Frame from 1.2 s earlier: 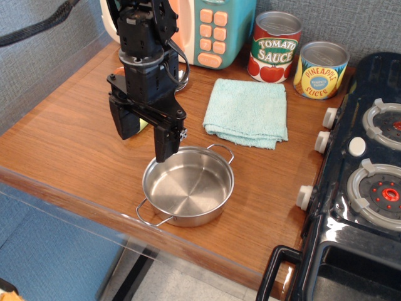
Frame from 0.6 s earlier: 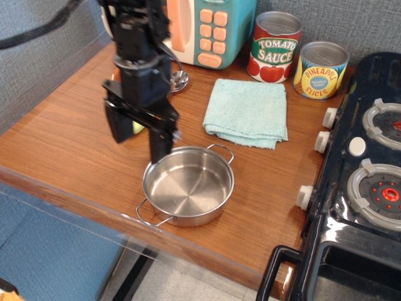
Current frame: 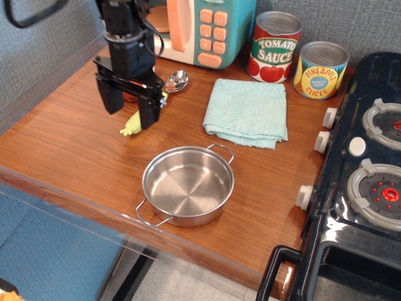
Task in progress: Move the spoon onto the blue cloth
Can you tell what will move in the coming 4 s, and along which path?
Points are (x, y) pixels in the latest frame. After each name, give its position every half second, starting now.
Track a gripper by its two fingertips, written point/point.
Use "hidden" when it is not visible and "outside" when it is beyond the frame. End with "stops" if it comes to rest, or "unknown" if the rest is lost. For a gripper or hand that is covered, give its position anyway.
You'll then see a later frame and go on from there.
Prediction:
spoon with yellow-green handle: (154, 103) (157, 103) (173, 99) (199, 98) (226, 103) (241, 106) (241, 108) stops
black robot gripper: (113, 112)/(148, 128) (120, 122)/(152, 136) (139, 121)/(163, 132) (167, 123)/(185, 132) (196, 129)/(216, 137) (212, 130)/(234, 137) (205, 116)/(237, 127) (198, 103)/(239, 117) (197, 100)/(239, 115)

